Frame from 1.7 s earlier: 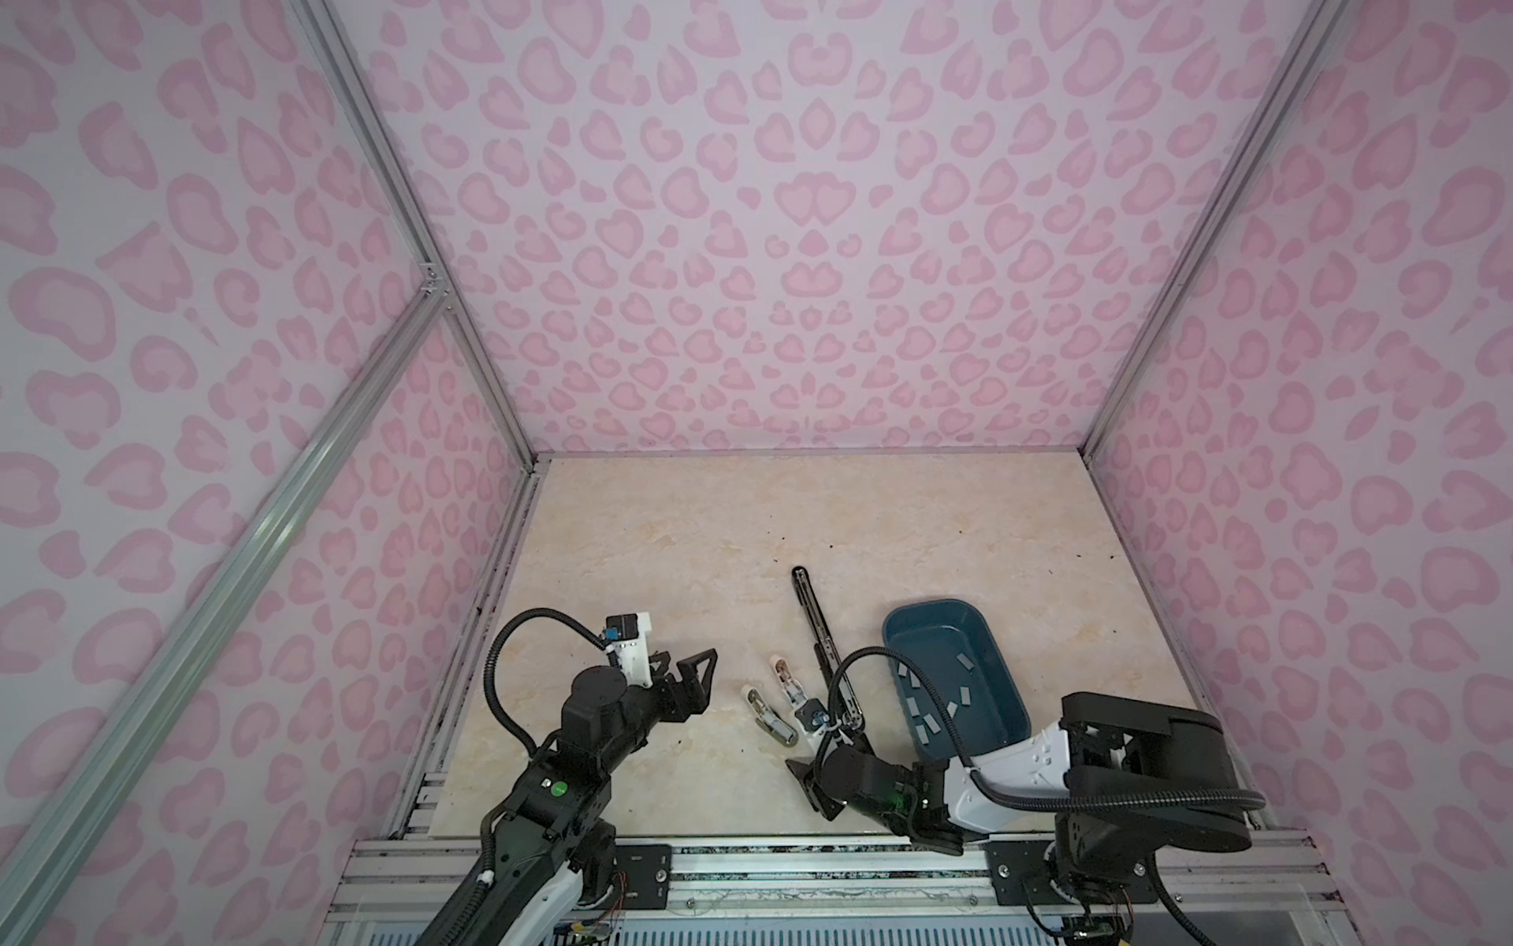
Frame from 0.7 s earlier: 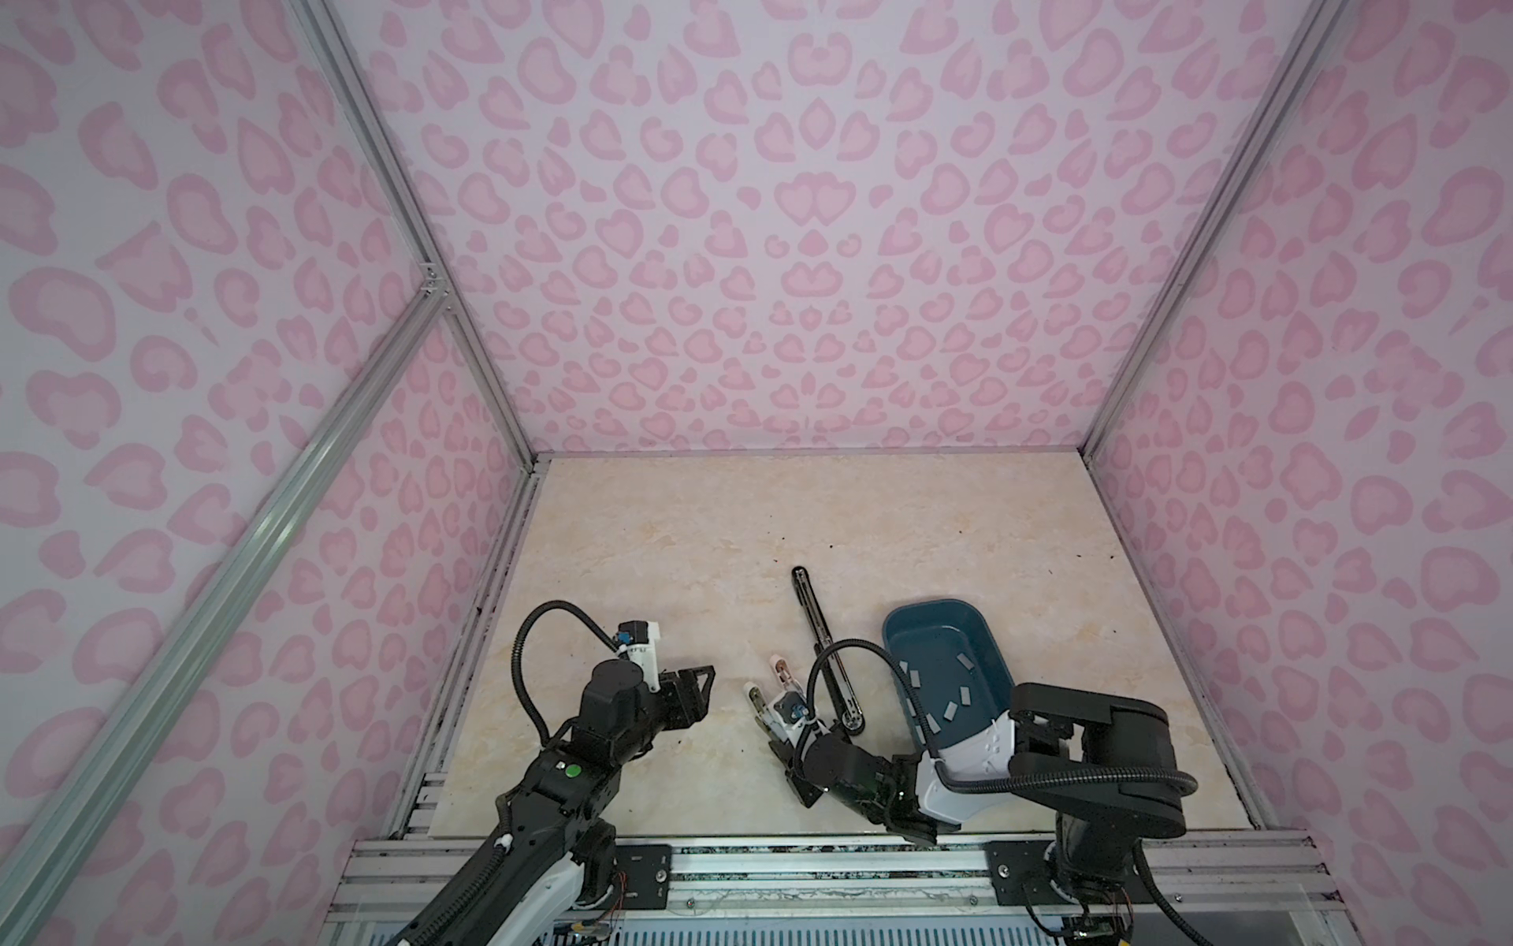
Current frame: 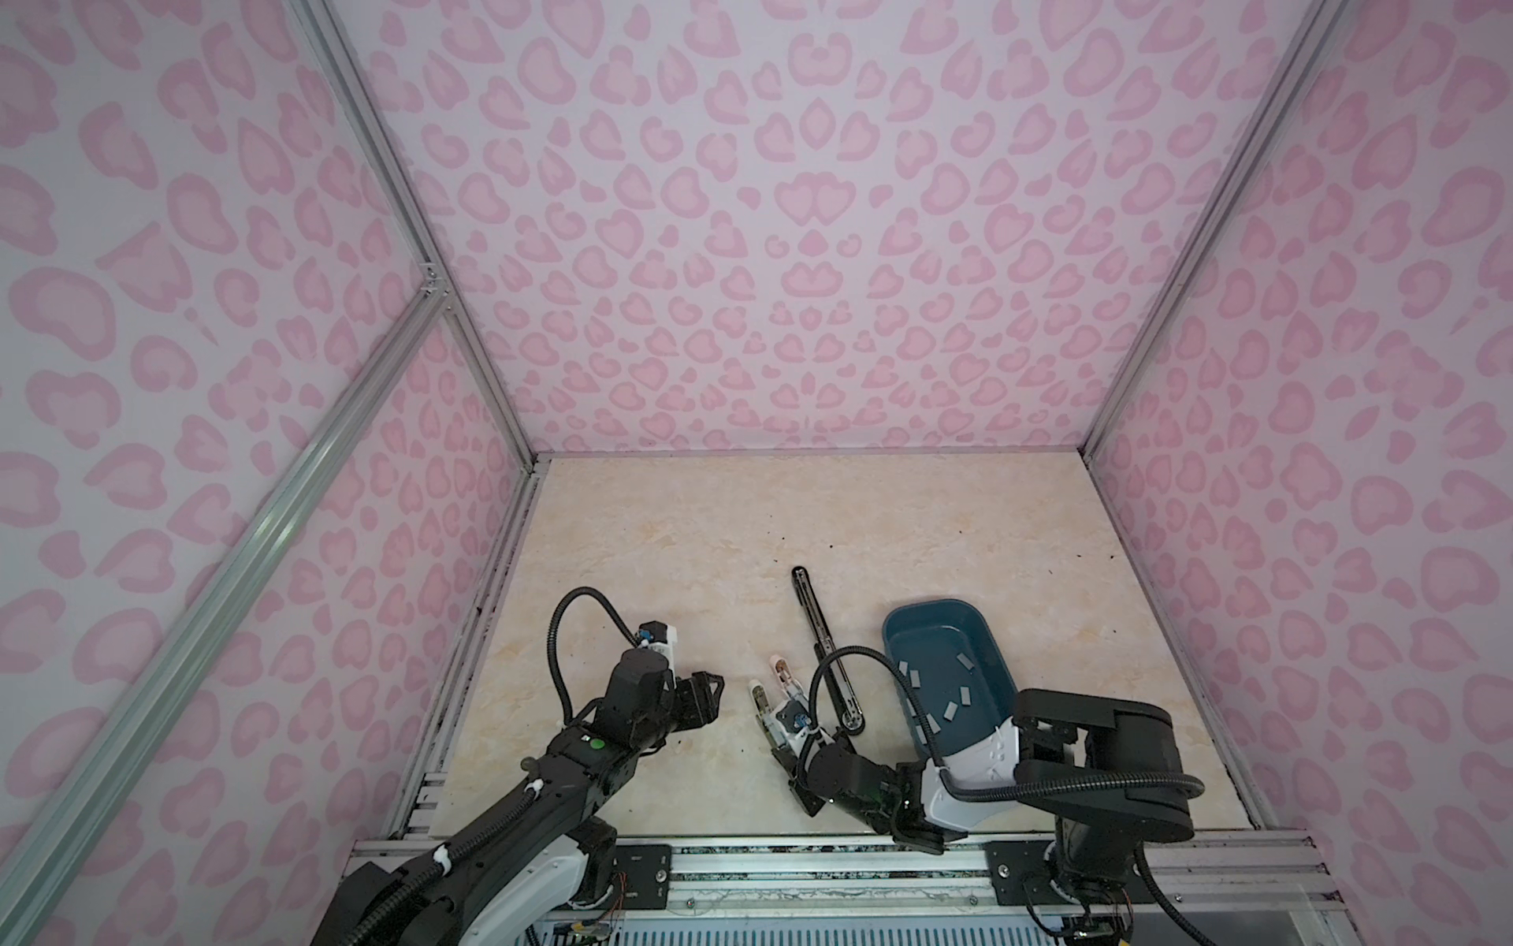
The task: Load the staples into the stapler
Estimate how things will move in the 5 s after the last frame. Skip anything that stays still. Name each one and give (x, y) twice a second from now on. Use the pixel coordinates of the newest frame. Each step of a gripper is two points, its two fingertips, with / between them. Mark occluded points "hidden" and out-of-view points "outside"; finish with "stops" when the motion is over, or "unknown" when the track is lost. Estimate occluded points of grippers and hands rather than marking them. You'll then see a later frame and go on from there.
robot's left gripper: (689, 688)/(723, 682) (697, 681)/(730, 676) (718, 679)/(747, 678) (743, 681)/(770, 689) stops
robot's right gripper: (777, 754)/(791, 739) (774, 750)/(785, 738) (769, 743)/(779, 732) (772, 739)/(785, 727) (782, 753)/(804, 731) (775, 714)/(788, 702) (770, 707)/(780, 699) (774, 716)/(783, 709) stops

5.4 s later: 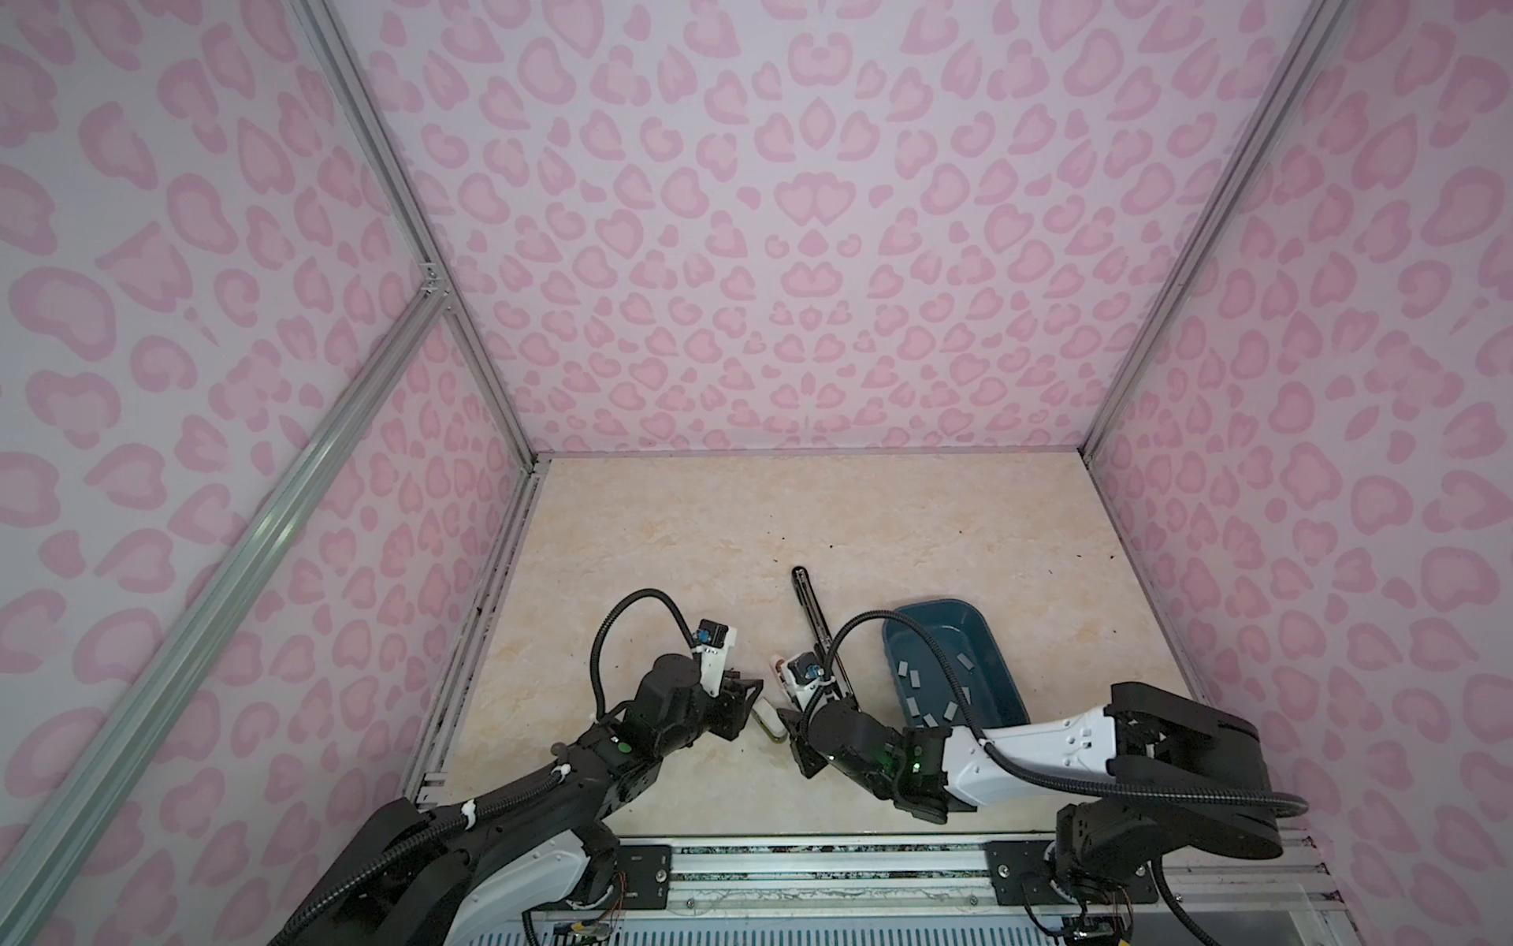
robot's left gripper: (741, 676)/(763, 685) (728, 665)/(757, 677) (717, 661)/(750, 674) (707, 659)/(742, 668) (703, 653)/(739, 657) (711, 649)/(748, 653) (731, 648)/(766, 656) (764, 663)/(791, 680) (776, 674)/(801, 697) (782, 669)/(807, 692) (791, 669)/(814, 692)
robot's right gripper: (779, 712)/(793, 701) (802, 736)/(825, 719) (801, 725)/(827, 708) (800, 718)/(814, 708) (801, 720)/(812, 712) (803, 725)/(814, 717) (799, 724)/(810, 716) (799, 723)/(810, 715) (802, 726)/(821, 713) (810, 709)/(826, 699) (809, 703)/(819, 697)

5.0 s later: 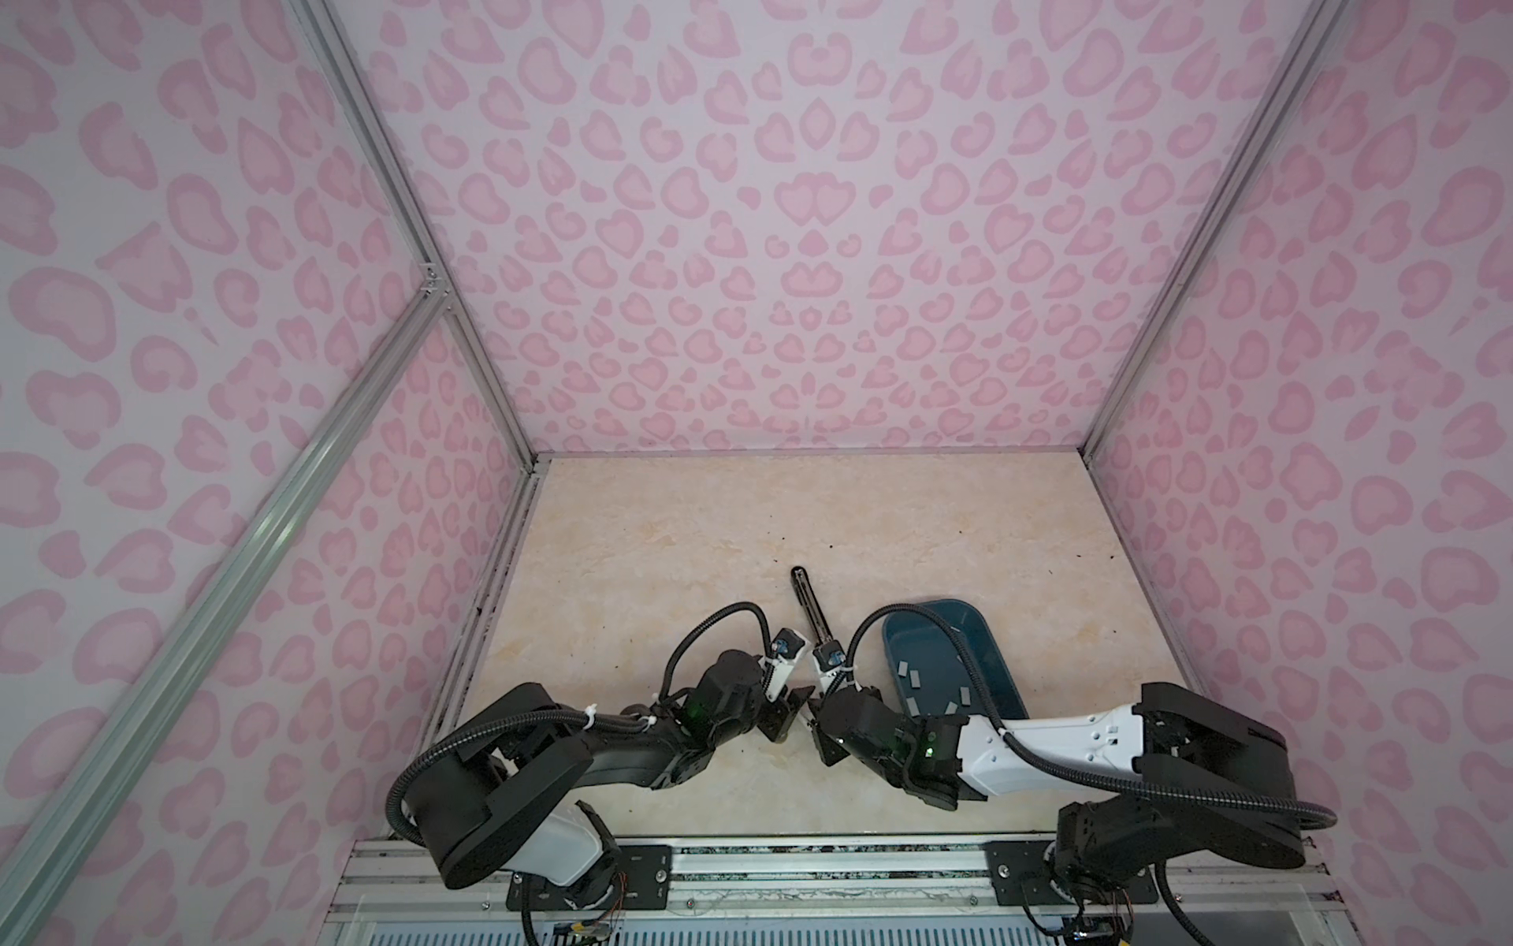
robot's left gripper: (791, 669)/(814, 692) (793, 669)/(815, 690) (793, 670)/(814, 691) (795, 667)/(815, 686) (795, 665)/(815, 684) (792, 664)/(814, 685) (780, 651)/(810, 674) (736, 633)/(778, 654) (710, 633)/(760, 654) (707, 633)/(762, 652) (710, 624)/(759, 630)
robot's right gripper: (809, 703)/(819, 697) (810, 701)/(819, 697) (810, 703)/(818, 699) (809, 701)/(816, 698) (808, 700)/(814, 698) (805, 703)/(811, 700) (812, 704)/(829, 694) (843, 710)/(882, 692) (842, 705)/(897, 684) (843, 710)/(879, 694) (841, 705)/(861, 697)

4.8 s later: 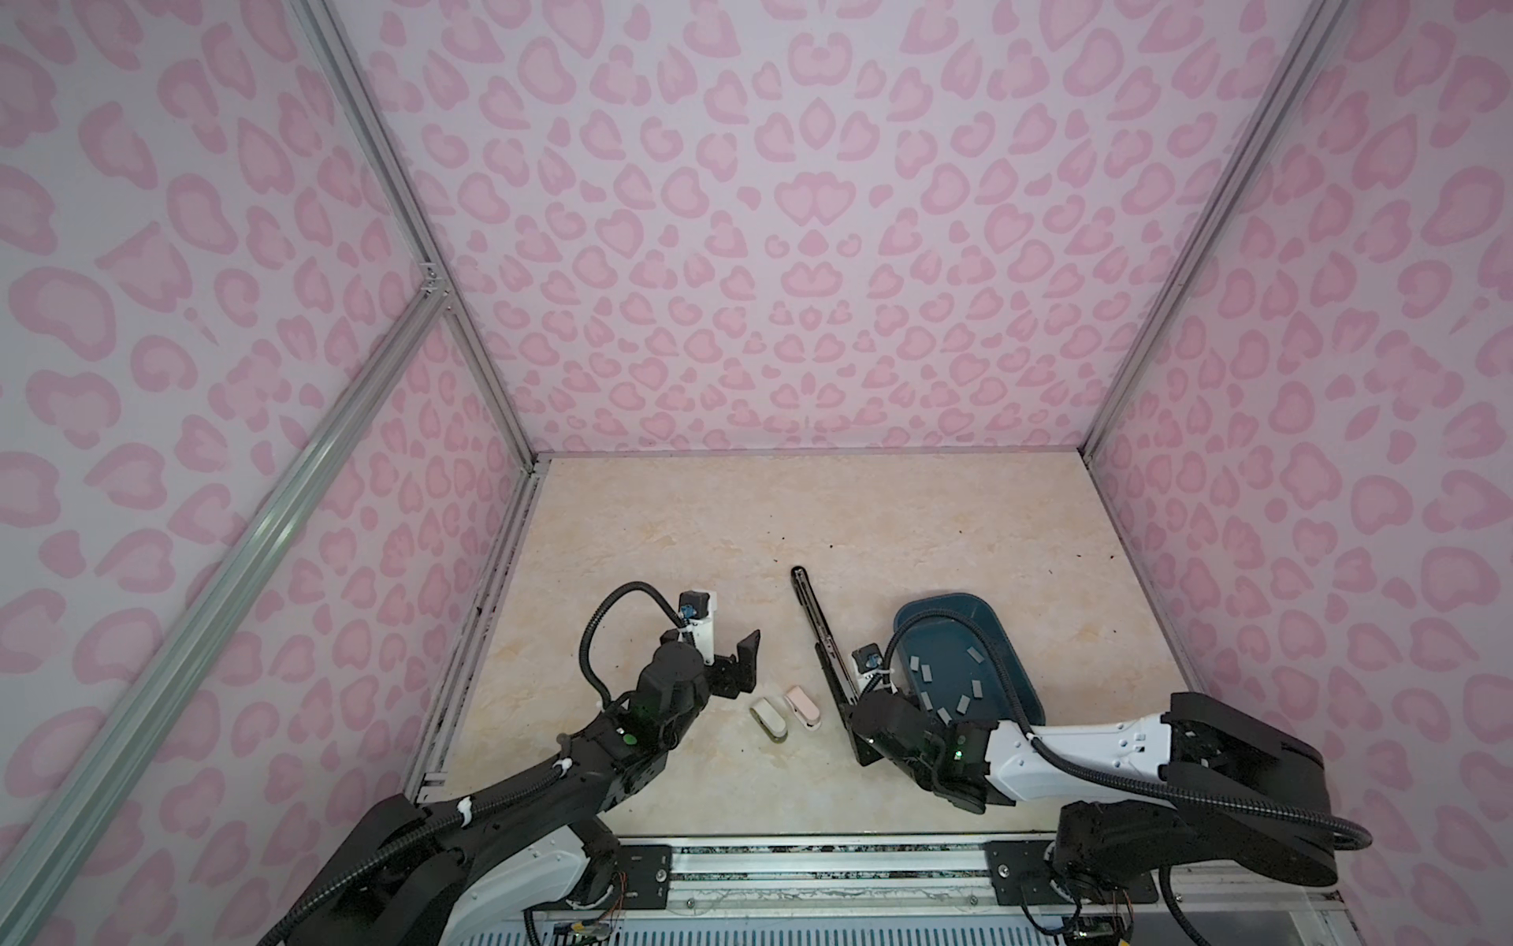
robot's left gripper: (706, 624)/(758, 634) (722, 629)/(768, 633) (737, 636)/(779, 635) (750, 632)/(787, 626) (766, 612)/(794, 604) (768, 607)/(788, 599) (777, 596)/(796, 591) (787, 599)/(805, 595) (789, 597)/(806, 594) (789, 596)/(806, 593) (801, 596)/(818, 598)
robot's right gripper: (842, 708)/(868, 697) (844, 702)/(855, 697) (841, 700)/(848, 697) (833, 705)/(840, 702) (824, 708)/(831, 706) (824, 712)/(831, 709) (837, 714)/(844, 710) stops

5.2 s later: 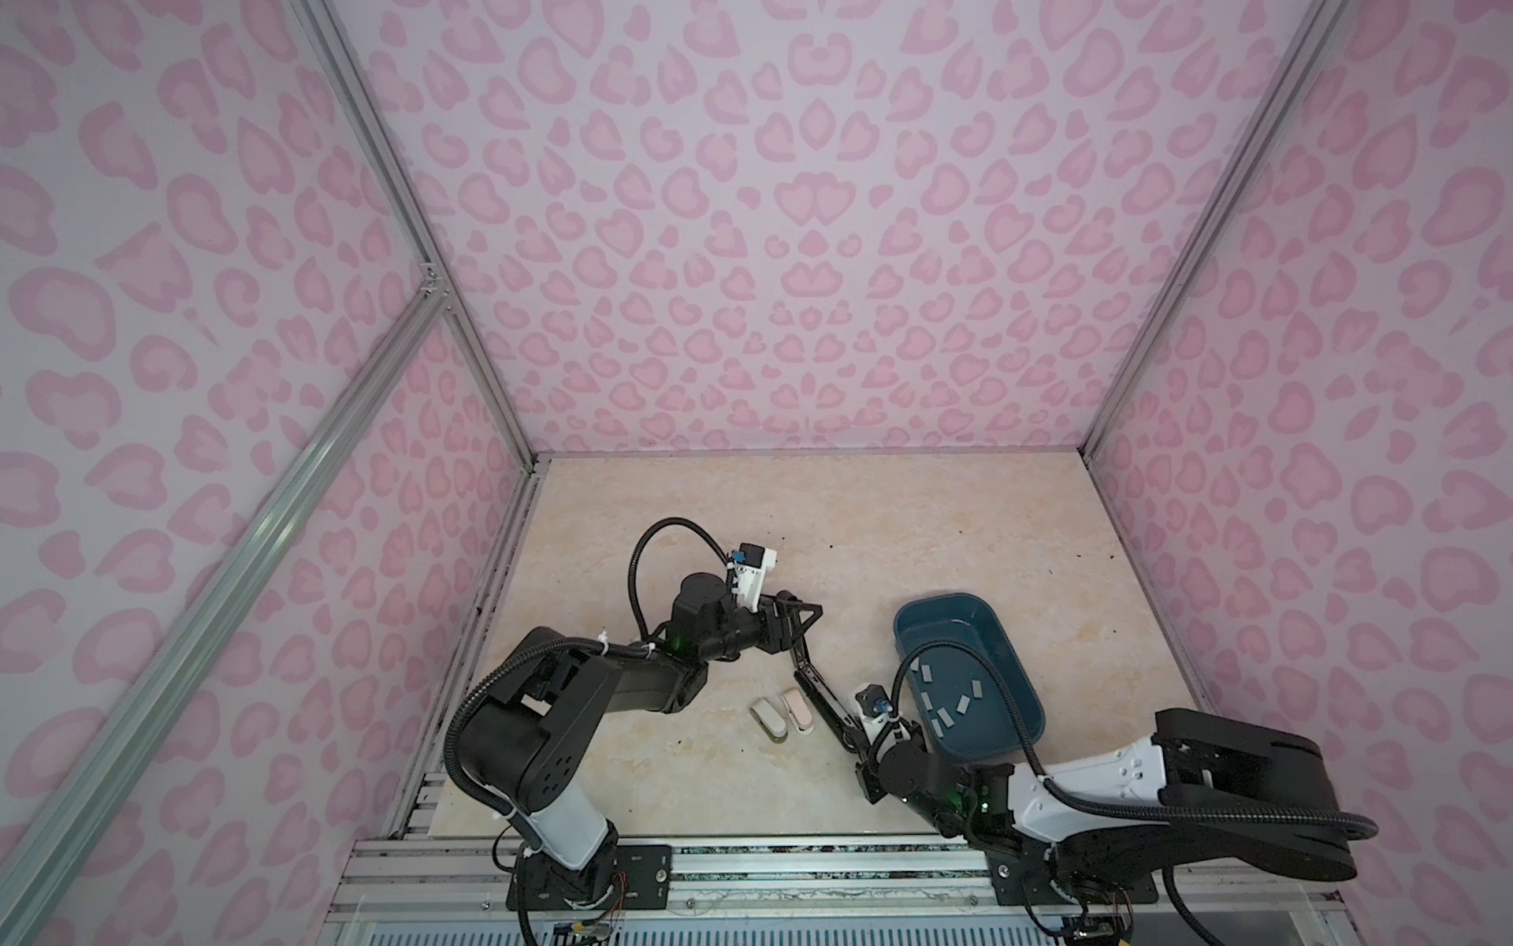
robot's left gripper: (803, 605)/(822, 611) (809, 623)/(834, 644) (815, 639)/(839, 669) (810, 647)/(838, 690) (807, 646)/(836, 696) (799, 639)/(832, 687) (800, 634)/(832, 672) stops
robot's right gripper: (847, 727)/(853, 723) (846, 726)/(852, 722) (842, 721)/(849, 717) (837, 719)/(843, 715) (838, 720)/(844, 716) (832, 724)/(849, 713) (836, 708)/(850, 699) (836, 699)/(845, 693) (830, 702)/(835, 698) stops

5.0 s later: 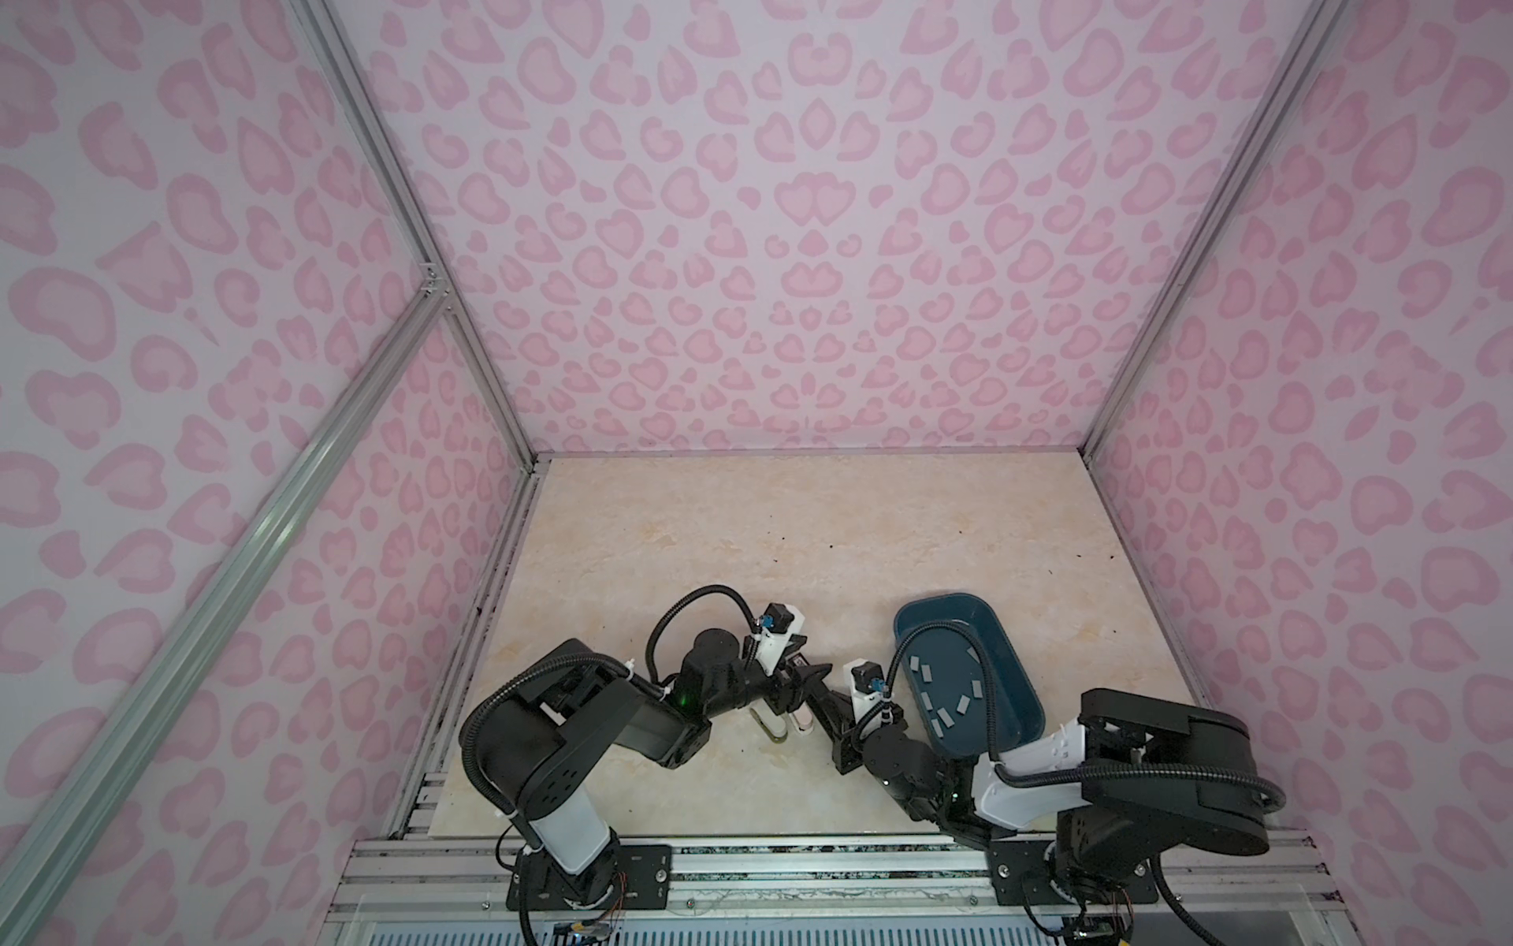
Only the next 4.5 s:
teal tray of staples: (967, 674) (967, 674) (967, 674) (957, 676) (937, 681) (924, 683) stops
robot's left gripper: (808, 642)/(831, 670) (768, 610)/(802, 635) (694, 603)/(749, 614) (677, 606)/(736, 611) (653, 602)/(716, 602) (652, 583)/(717, 588) (572, 599)/(635, 585) (551, 595)/(610, 574) (557, 593)/(616, 578) (569, 586)/(627, 575)
robot's right gripper: (828, 699)/(831, 698) (868, 638)/(893, 635) (1023, 620)/(1047, 634) (1013, 646)/(1030, 660) (983, 619)/(1001, 633) (1041, 578)/(1075, 603) (1039, 604)/(1091, 622) (1020, 573)/(1072, 581) (1018, 574)/(1070, 582) (996, 572)/(1054, 577)

